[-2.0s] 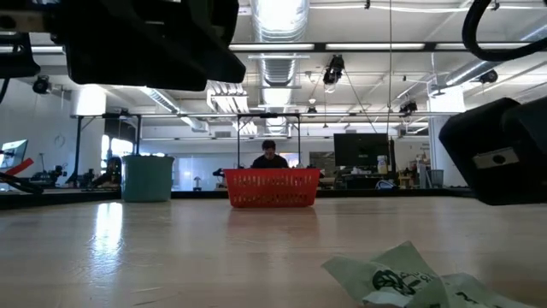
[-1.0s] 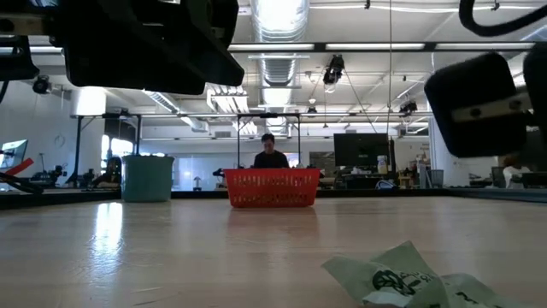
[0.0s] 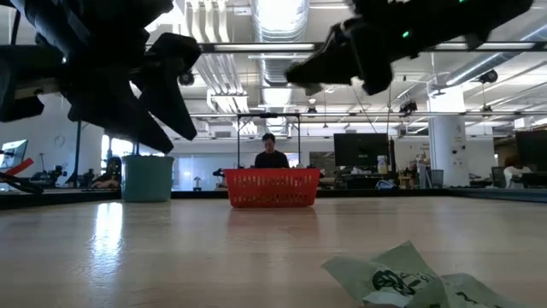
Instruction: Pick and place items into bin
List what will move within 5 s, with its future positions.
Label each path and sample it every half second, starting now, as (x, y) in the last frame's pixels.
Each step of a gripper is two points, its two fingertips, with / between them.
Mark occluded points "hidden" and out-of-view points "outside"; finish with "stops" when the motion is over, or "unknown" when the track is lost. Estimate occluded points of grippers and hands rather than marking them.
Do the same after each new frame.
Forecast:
small crumpled paper packet: (309, 84) (294, 126) (267, 163) hidden hidden hidden hidden hidden hidden hidden hidden
robot's left gripper: (192, 137)/(174, 147) (191, 127)/(173, 136) (192, 126)/(174, 135) (191, 128)/(173, 136) (196, 124)/(179, 133) (194, 128)/(177, 137) (196, 126)/(178, 135) (193, 130)/(176, 139) stops
robot's right gripper: (289, 79)/(289, 78) (282, 126)/(282, 126) (279, 135)/(280, 136) (304, 116)/(299, 123) (462, 70)/(417, 94) (427, 127)/(373, 145) (439, 165)/(353, 186) (445, 200)/(348, 213) (474, 190)/(356, 206) (473, 176)/(351, 192) (464, 167)/(344, 184)

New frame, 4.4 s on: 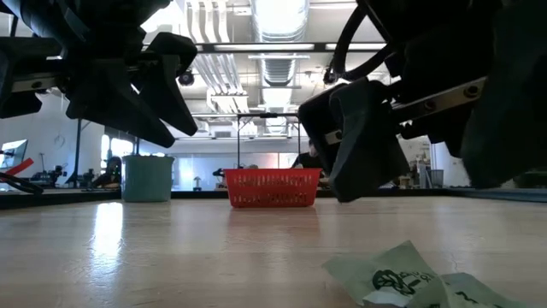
pale green printed wrapper: (419, 286) (419, 286) (419, 286) (419, 286) (419, 286) (422, 289) (417, 287) (409, 273) (400, 255) (292, 84) (285, 107)
robot's left gripper: (193, 131)/(176, 140) (193, 131)/(175, 140) (193, 131)/(175, 140) (193, 131)/(176, 140) (193, 131)/(176, 140) (193, 131)/(176, 140) (193, 131)/(175, 140) (193, 131)/(175, 140) (193, 129)/(176, 137) (195, 102)/(180, 108) (178, 86)/(165, 90)
robot's right gripper: (462, 177)/(346, 193) (479, 166)/(351, 185) (458, 148)/(337, 168) (459, 176)/(330, 187) (485, 246)/(332, 239) (480, 257)/(333, 247) (435, 278)/(337, 263) outside (370, 242)/(368, 242) (281, 96)/(280, 96) (264, 102)/(264, 102)

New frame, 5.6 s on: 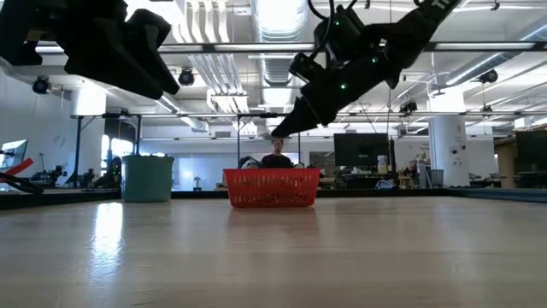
pale green printed wrapper: (277, 134) (276, 149) (275, 163) (275, 169) stops
robot's left gripper: (176, 89)/(163, 93) (176, 88)/(164, 92) (177, 92)/(165, 96) (197, 60)/(193, 64) (176, 29)/(174, 30) (145, 35)/(143, 33) (137, 42)/(134, 40) (132, 43)/(129, 42) (126, 31)/(123, 26) outside outside
robot's right gripper: (272, 135)/(272, 135) (272, 147)/(272, 147) (269, 135)/(272, 136) (303, 76)/(304, 81) (371, 46)/(367, 54) (403, 30)/(396, 39) (420, 15)/(410, 25) (437, 12)/(426, 22) (450, 9)/(438, 18) stops

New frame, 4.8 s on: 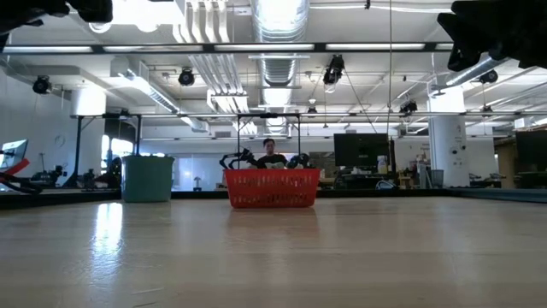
robot's left gripper: outside (140, 8)/(127, 2) (119, 9)/(106, 3) (127, 23)/(117, 19) (131, 47)/(120, 43) (131, 66)/(119, 63) (131, 90)/(119, 89) (131, 85)/(119, 83) (131, 87)/(119, 86) (135, 91)/(124, 91) (135, 91)/(125, 91)
robot's right gripper: (450, 9)/(438, 18) (451, 9)/(439, 18) (450, 9)/(439, 18) (450, 11)/(438, 20) (449, 16)/(437, 24) (449, 16)/(437, 25) (448, 19)/(437, 28) (430, 45)/(424, 52) (433, 80)/(425, 84) stops

